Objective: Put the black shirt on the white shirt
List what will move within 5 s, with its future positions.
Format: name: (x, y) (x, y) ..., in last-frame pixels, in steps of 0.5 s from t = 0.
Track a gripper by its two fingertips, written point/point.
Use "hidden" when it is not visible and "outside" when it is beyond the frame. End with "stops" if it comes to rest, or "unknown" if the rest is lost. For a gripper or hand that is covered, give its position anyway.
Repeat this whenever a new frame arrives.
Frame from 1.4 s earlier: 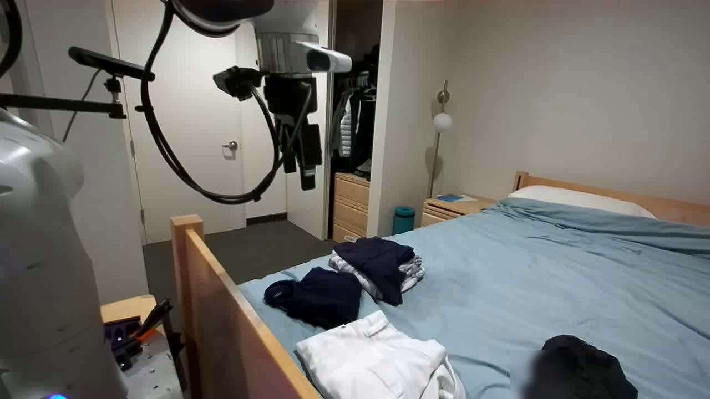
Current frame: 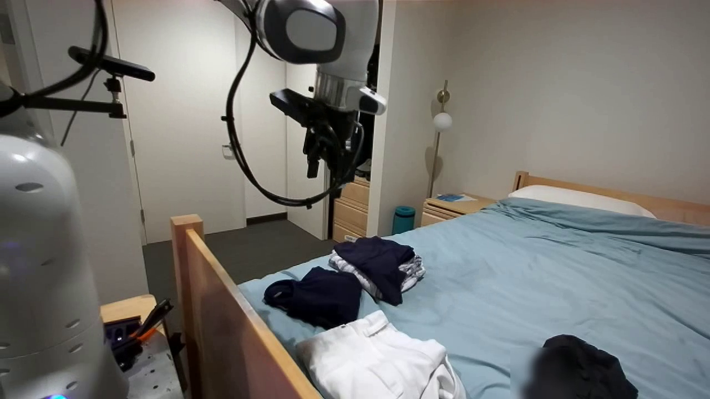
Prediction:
black shirt: (316, 297) (316, 297) (316, 297) (316, 297) (316, 297) (317, 297) (318, 297) (326, 297) (337, 298) (349, 300) (357, 315)
gripper: (334, 198)/(313, 179) (338, 204)/(314, 188) (346, 247)/(318, 233) (353, 280)/(325, 265) (351, 290)/(324, 275) (359, 300)/(331, 285) (351, 296)/(335, 287) (350, 291)/(346, 288) (356, 286)/(353, 283) (360, 291)/(357, 288) (392, 285)/(388, 283)

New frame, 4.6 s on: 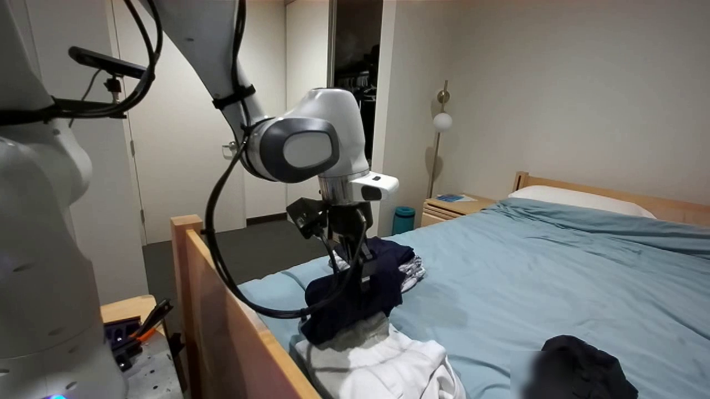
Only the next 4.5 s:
black shirt: (352, 300) (359, 318) (366, 336) (373, 352) stops
gripper: (365, 290)/(362, 287) (394, 289)/(390, 286) (390, 330)/(385, 327) (412, 366)/(404, 360) (453, 353)/(420, 337) (466, 318)/(417, 297) (496, 297)/(447, 275) (481, 237)/(438, 232) (374, 212)/(348, 205) (350, 212)/(329, 203)

